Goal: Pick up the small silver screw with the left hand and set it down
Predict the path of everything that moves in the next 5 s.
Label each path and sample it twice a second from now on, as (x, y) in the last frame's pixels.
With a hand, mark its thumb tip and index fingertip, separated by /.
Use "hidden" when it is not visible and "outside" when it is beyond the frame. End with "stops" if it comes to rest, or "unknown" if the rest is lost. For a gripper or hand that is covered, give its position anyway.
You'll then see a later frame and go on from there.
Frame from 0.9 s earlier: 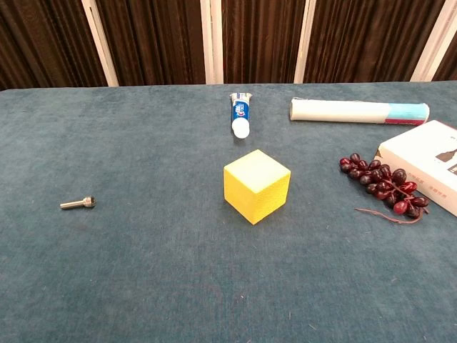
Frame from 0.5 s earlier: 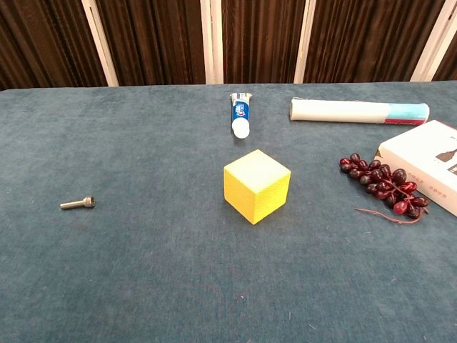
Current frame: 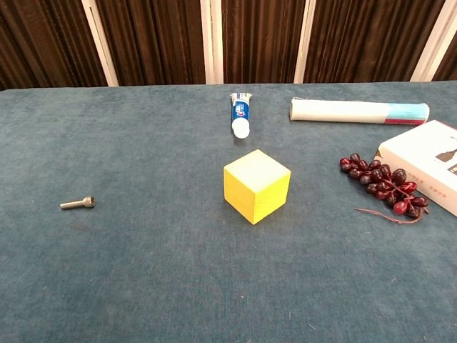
small silver screw: (79, 204) (79, 204) (79, 204) (79, 204) (79, 204) (79, 204) (79, 205) (79, 205) (78, 206) (77, 202) (70, 186)
five-fingered robot hand: outside outside (0, 179)/(4, 145) (35, 203)/(54, 173) (55, 213)/(67, 189) (68, 219)/(75, 199) (68, 217)/(72, 201) (67, 215)/(69, 203) (67, 214)/(68, 204) (66, 208)/(66, 200) (57, 190)/(59, 182)

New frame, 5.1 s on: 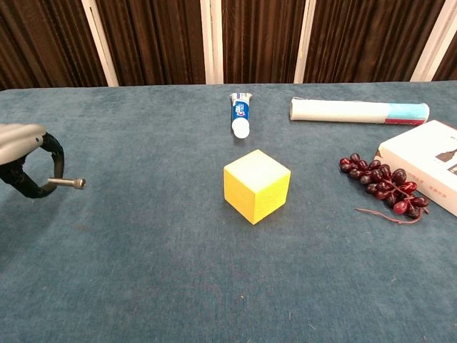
small silver screw: (69, 182) (24, 164) hidden hidden (4, 186) (25, 178) (37, 177) (40, 177) stops
five-fingered robot hand: (56, 186)/(58, 178) (9, 163)/(14, 155) outside outside (0, 183)/(0, 177) (17, 176)/(21, 170) (29, 173)/(34, 168) (31, 174)/(38, 166) (27, 157)/(42, 146) outside outside

